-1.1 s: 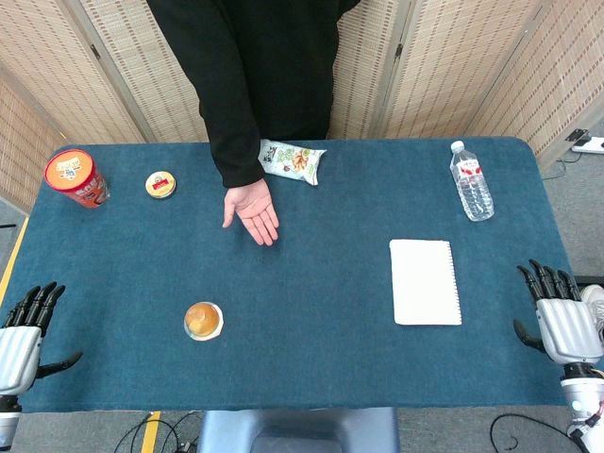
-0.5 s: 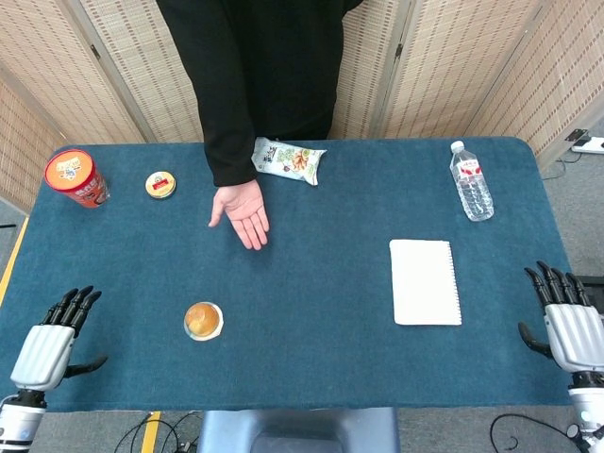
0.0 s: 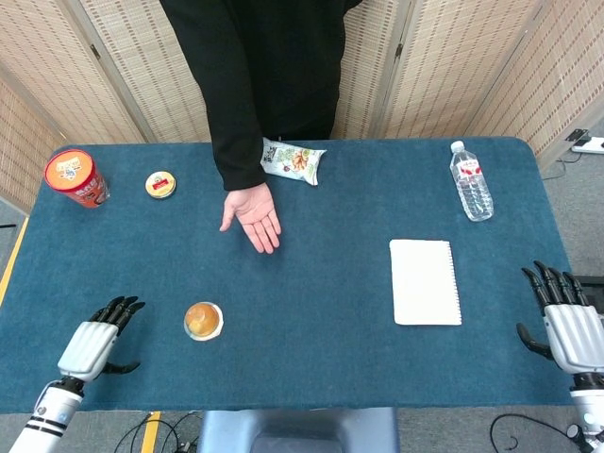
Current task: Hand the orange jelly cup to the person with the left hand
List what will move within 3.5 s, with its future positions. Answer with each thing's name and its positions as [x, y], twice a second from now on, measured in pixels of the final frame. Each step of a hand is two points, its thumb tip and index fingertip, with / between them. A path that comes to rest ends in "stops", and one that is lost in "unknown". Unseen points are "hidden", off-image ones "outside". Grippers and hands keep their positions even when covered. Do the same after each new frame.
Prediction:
orange jelly cup: [203, 321] [203, 321] [202, 325] [204, 320] [229, 289] [252, 250] [254, 233] [251, 227]
left robot hand: [140, 362]/[145, 303] [179, 346]/[192, 300] [200, 343]/[210, 306] [205, 335]/[212, 303] [230, 305]/[238, 272] [253, 266]/[262, 233] [255, 263]/[275, 213] [223, 294]/[244, 229]
right robot hand: [518, 324]/[522, 268] [534, 322]/[544, 265] [542, 322]/[555, 264] [545, 324]/[559, 266] [544, 325]/[556, 268] [547, 323]/[560, 265] [545, 323]/[557, 265] [537, 330]/[545, 272]
human hand: [222, 230]/[261, 252] [220, 228]/[260, 254] [219, 230]/[259, 255] [216, 231]/[256, 257] [214, 232]/[253, 258] [216, 237]/[253, 266] [216, 236]/[253, 266] [215, 234]/[252, 259]

